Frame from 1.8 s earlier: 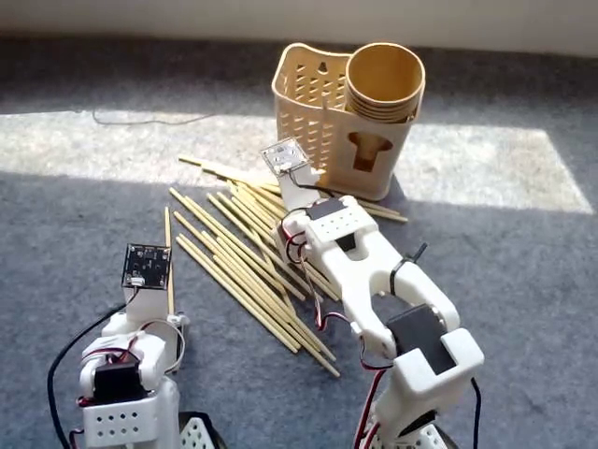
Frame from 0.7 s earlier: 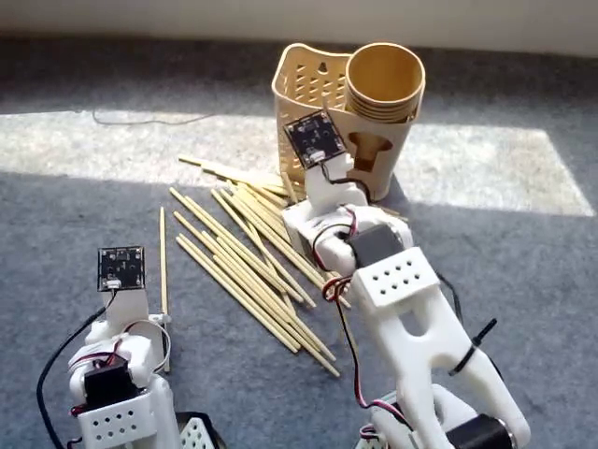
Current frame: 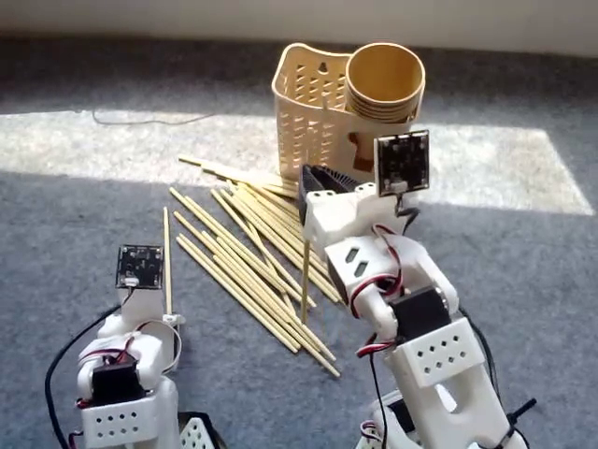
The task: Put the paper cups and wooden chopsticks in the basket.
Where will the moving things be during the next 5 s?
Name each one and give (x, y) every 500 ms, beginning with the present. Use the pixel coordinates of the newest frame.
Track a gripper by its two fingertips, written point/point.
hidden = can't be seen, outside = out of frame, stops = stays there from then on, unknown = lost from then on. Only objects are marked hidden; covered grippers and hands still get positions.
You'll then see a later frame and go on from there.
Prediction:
wooden chopstick: (306, 231) (308, 179) (309, 134) (308, 114) (308, 95) (317, 111) (323, 127) stops
left gripper: (149, 332)/(157, 332) (156, 332)/(164, 332) (161, 331)/(169, 332) (156, 332)/(165, 332) (152, 332)/(161, 332) stops
right gripper: (304, 167)/(313, 166) (306, 118)/(317, 117) (307, 75)/(318, 74) (301, 60)/(312, 58) (294, 45)/(305, 43) (293, 54)/(308, 48) (280, 85)/(298, 75) (267, 136)/(284, 126) (260, 198)/(278, 188) (258, 234)/(276, 224) (259, 251)/(275, 242)

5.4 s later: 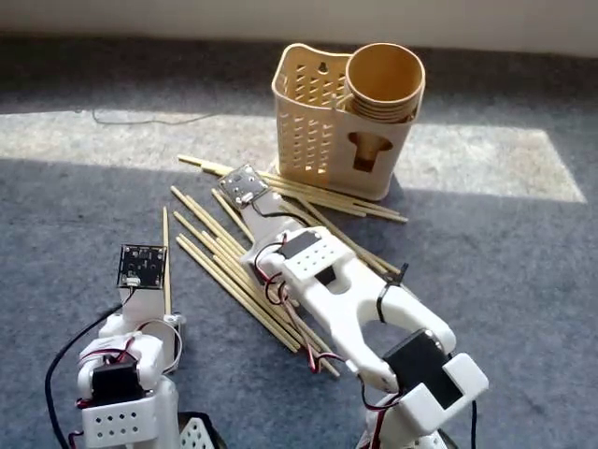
wooden chopstick: (261, 250) (253, 240) (250, 222) (255, 192) (276, 138) (295, 86) (329, 46) (347, 25) (340, 38) (338, 58) (330, 102)
right gripper: (260, 257)/(271, 250) (255, 251)/(265, 246) (254, 236)/(262, 231) (257, 206)/(266, 201) (275, 164)/(285, 161) (292, 126)/(302, 125) (320, 73)/(331, 72) (339, 33)/(350, 32) (333, 46)/(343, 45) (332, 68)/(342, 67) (332, 71)/(352, 64)

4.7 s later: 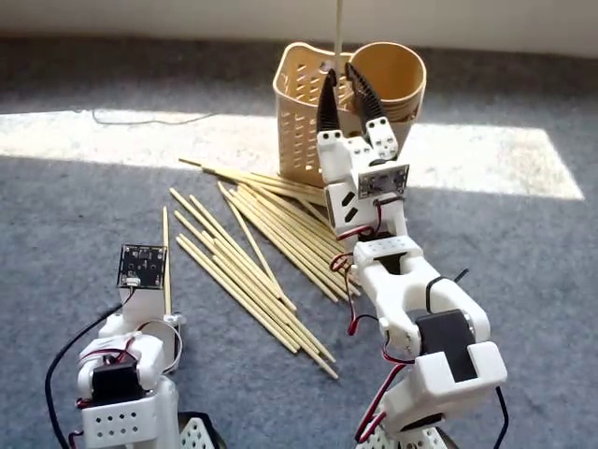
wooden chopstick: (337, 64) (325, 128) stops
wooden chopstick: (279, 246) (279, 246) (279, 246) (279, 246) (279, 246) (279, 246) (279, 246) (278, 246) (276, 246) (269, 246) (278, 234)
left gripper: (150, 332)/(159, 332) (146, 332)/(154, 332) (137, 333)/(146, 333) stops
right gripper: (332, 68)/(348, 63) (333, 72)/(354, 65) (336, 80)/(342, 77) (313, 130)/(319, 127) (285, 170)/(292, 169) (268, 199)/(275, 196) (261, 222)/(271, 217) (259, 235)/(271, 228) (259, 240)/(272, 233) (260, 238)/(267, 233) (264, 220)/(272, 215)

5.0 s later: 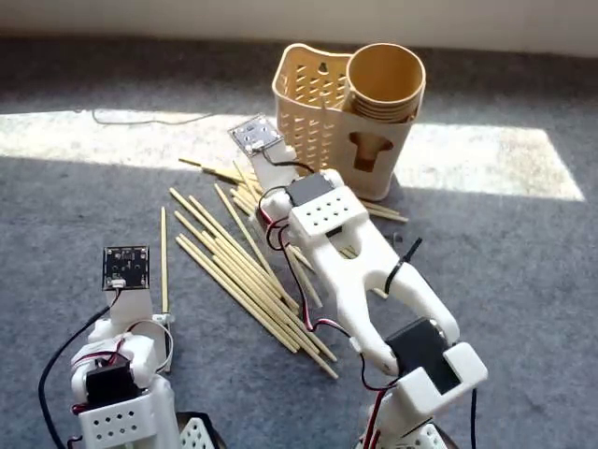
wooden chopstick: (278, 234) (280, 205) (289, 161) (302, 106) (314, 63) (320, 69) (326, 75) (330, 89) (329, 116) (329, 130) (329, 130)
right gripper: (264, 220)/(272, 215) (271, 194)/(279, 190) (283, 147)/(292, 145) (299, 87)/(308, 86) (312, 42)/(322, 41) (316, 53)/(327, 53) (321, 64)/(332, 64) (320, 85)/(334, 83) (312, 121)/(331, 114) (304, 149)/(326, 142) (291, 175)/(311, 167)

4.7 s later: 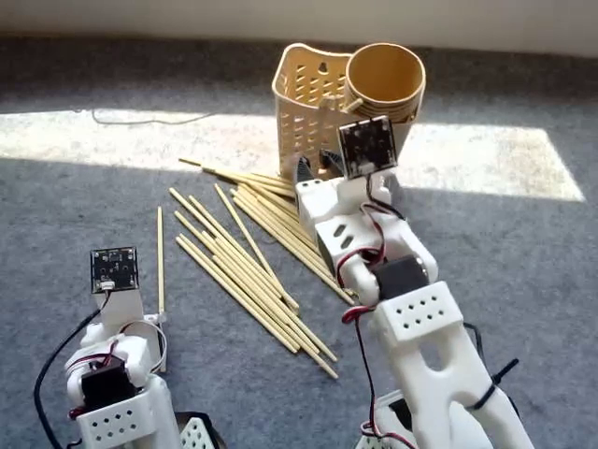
wooden chopstick: (254, 246) (254, 246) (254, 246) (254, 246) (254, 246) (256, 249) (257, 248) (260, 227) (260, 218) (268, 193) (277, 164)
left gripper: (129, 334)/(137, 333) (129, 334)/(137, 333) (129, 334)/(137, 333) (129, 334)/(137, 333) (129, 334)/(137, 333) (129, 334)/(137, 333) (129, 334)/(137, 333) (129, 334)/(137, 333) (145, 332)/(153, 332) (152, 332)/(160, 332) (157, 331)/(166, 332)
right gripper: (302, 157)/(322, 151) (284, 187)/(304, 179) (266, 216)/(286, 207) (249, 246)/(267, 235) (245, 244)/(263, 232) (249, 245)/(258, 239) (251, 244)/(258, 239) (252, 223)/(260, 218) (252, 212)/(259, 207) (259, 183)/(268, 180) (270, 151)/(281, 148)

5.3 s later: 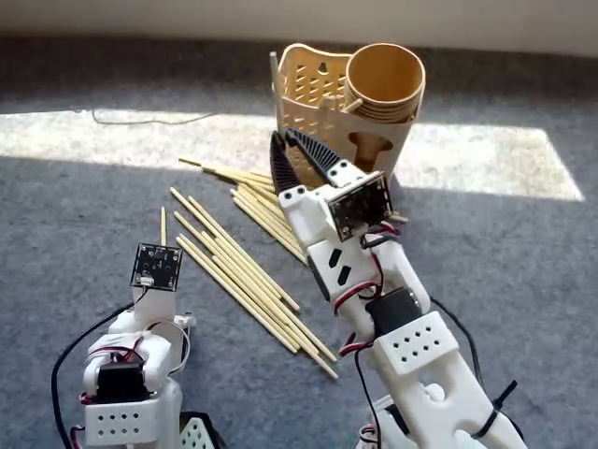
wooden chopstick: (283, 147) (300, 123) (318, 86) (325, 51) (325, 35) (326, 50) (326, 81) (326, 112) (326, 124) stops
right gripper: (276, 131)/(288, 129) (293, 111)/(306, 109) (312, 77)/(324, 75) (319, 42)/(331, 41) (320, 23)/(331, 23) (318, 34)/(331, 32) (315, 59)/(331, 54) (311, 84)/(330, 75) (320, 114)/(326, 112) (361, 176)/(367, 174) (386, 210)/(392, 208)

